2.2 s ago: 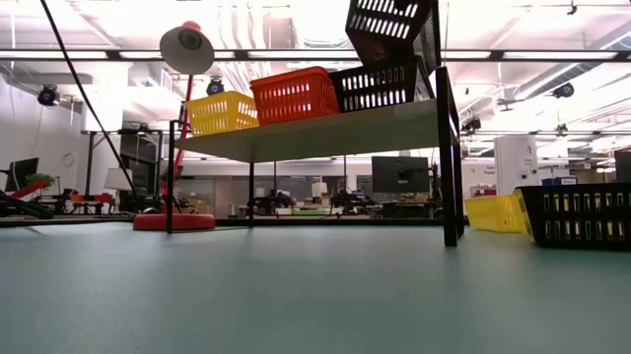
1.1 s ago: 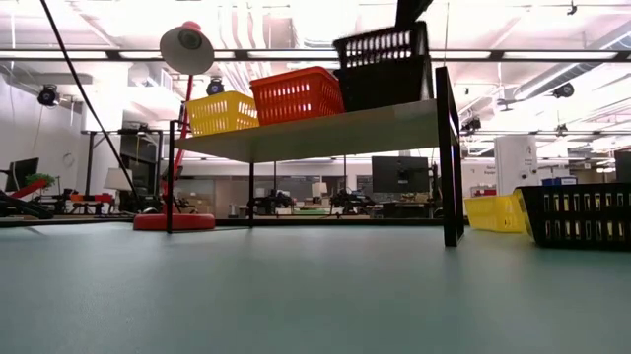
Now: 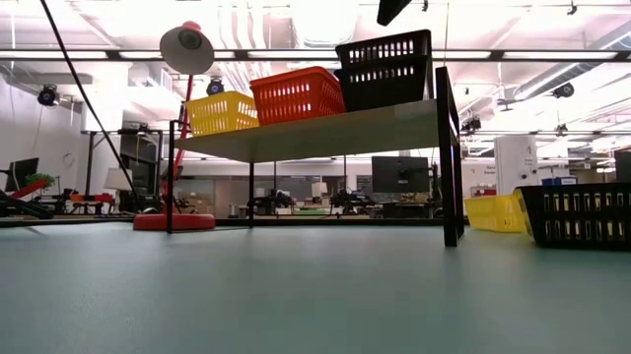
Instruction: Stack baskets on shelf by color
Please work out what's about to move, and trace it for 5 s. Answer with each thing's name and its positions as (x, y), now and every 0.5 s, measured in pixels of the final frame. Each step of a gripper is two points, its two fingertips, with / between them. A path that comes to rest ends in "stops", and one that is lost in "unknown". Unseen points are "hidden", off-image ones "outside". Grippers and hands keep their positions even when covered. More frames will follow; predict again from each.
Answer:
black plastic basket: (385, 66) (385, 73) (385, 82) (382, 82) (379, 83) stops
robot's right gripper: (383, 28)/(383, 28) (379, 43)/(379, 43) (412, 36)/(412, 36) (426, 51)/(426, 51) (435, 57)/(435, 57) (417, 57)/(417, 57) (412, 30)/(412, 30) outside outside outside outside

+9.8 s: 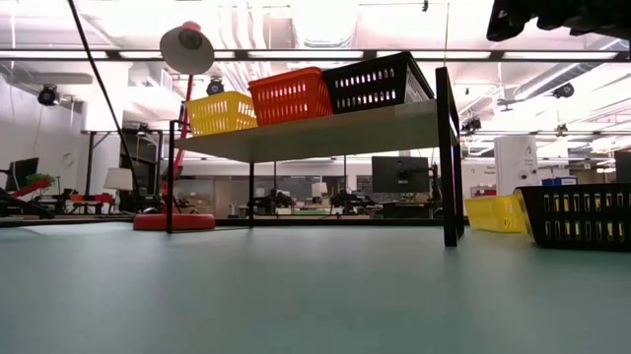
red plastic basket: hidden hidden (299, 28) (298, 39) (299, 46) (301, 50) (301, 56) (294, 70) (293, 70) (291, 76) (286, 91)
robot's left gripper: outside outside (277, 5)/(277, 5) (276, 26)/(276, 26) (279, 29)/(279, 29) (282, 30)/(280, 31) (286, 27)/(283, 28) (299, 6)/(291, 10) (318, 16)/(318, 17) (321, 45)/(321, 45) (317, 21)/(317, 21)

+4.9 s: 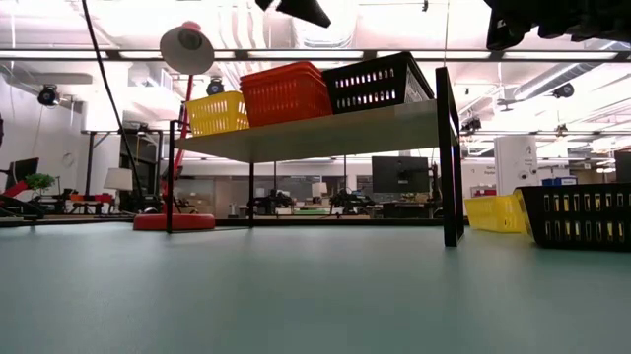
robot's left gripper: (320, 21)/(320, 21) outside outside outside outside outside outside outside stops
robot's right gripper: outside outside outside outside (435, 22)/(435, 22) (452, 71)/(452, 71) (469, 115)/(472, 116) (456, 147)/(470, 146) (455, 177)/(470, 175) (455, 191)/(470, 189) (459, 203)/(469, 201)

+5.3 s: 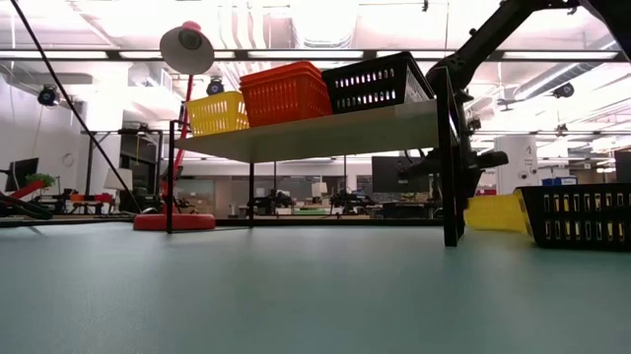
yellow plastic basket: (502, 212) (501, 189) hidden hidden hidden (246, 55) (242, 62) (236, 72) (233, 75) (230, 90) (225, 112)
robot's right gripper: (463, 202)/(464, 202) (452, 172)/(452, 172) (394, 100)/(394, 100) (343, 37)/(343, 37) (284, 13)/(284, 13) (261, 47)/(261, 47) (260, 53)/(260, 53) (263, 60)/(261, 57) (264, 62)/(262, 58) (263, 59)/(263, 58) (261, 47)/(261, 47)

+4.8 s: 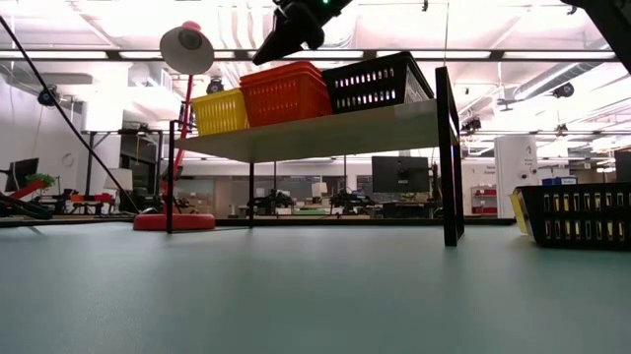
robot's right gripper: (262, 58)/(262, 56) (276, 10)/(275, 11) outside outside (418, 20)/(418, 20) outside outside (459, 52)/(459, 52) (514, 68)/(514, 68) outside outside

